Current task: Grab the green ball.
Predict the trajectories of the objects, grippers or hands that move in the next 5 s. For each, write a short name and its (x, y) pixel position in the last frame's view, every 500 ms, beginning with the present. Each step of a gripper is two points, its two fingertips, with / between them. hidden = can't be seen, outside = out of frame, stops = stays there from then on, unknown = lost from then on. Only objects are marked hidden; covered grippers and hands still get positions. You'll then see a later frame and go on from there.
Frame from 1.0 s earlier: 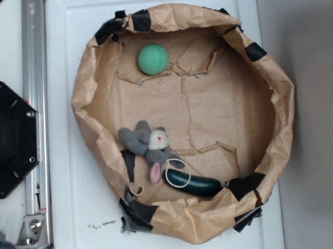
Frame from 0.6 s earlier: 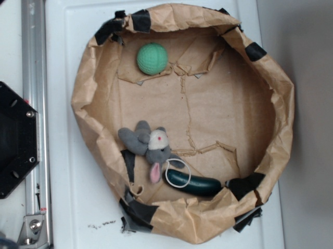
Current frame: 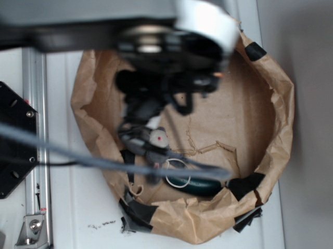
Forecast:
green ball: hidden (152, 59) hidden (152, 59) (152, 59) (158, 57) (174, 50) hidden hidden hidden hidden
robot gripper: (143, 114)/(174, 70) (150, 134)/(174, 89) (143, 91)/(174, 54) (143, 78)/(174, 46) (147, 73)/(175, 43) (161, 77)/(187, 48) (190, 91)/(213, 57) (182, 94)/(206, 60) (162, 91)/(190, 57) (148, 77)/(177, 46) (142, 72)/(172, 42)

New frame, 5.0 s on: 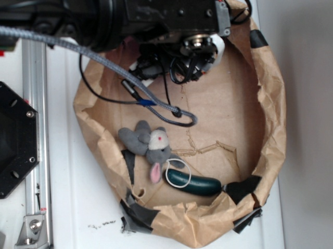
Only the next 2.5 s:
robot gripper: (142, 72)/(172, 42) (148, 69)/(174, 40) (154, 67)/(177, 38) (159, 64)/(180, 36) (162, 61)/(182, 34) (161, 60)/(180, 34)

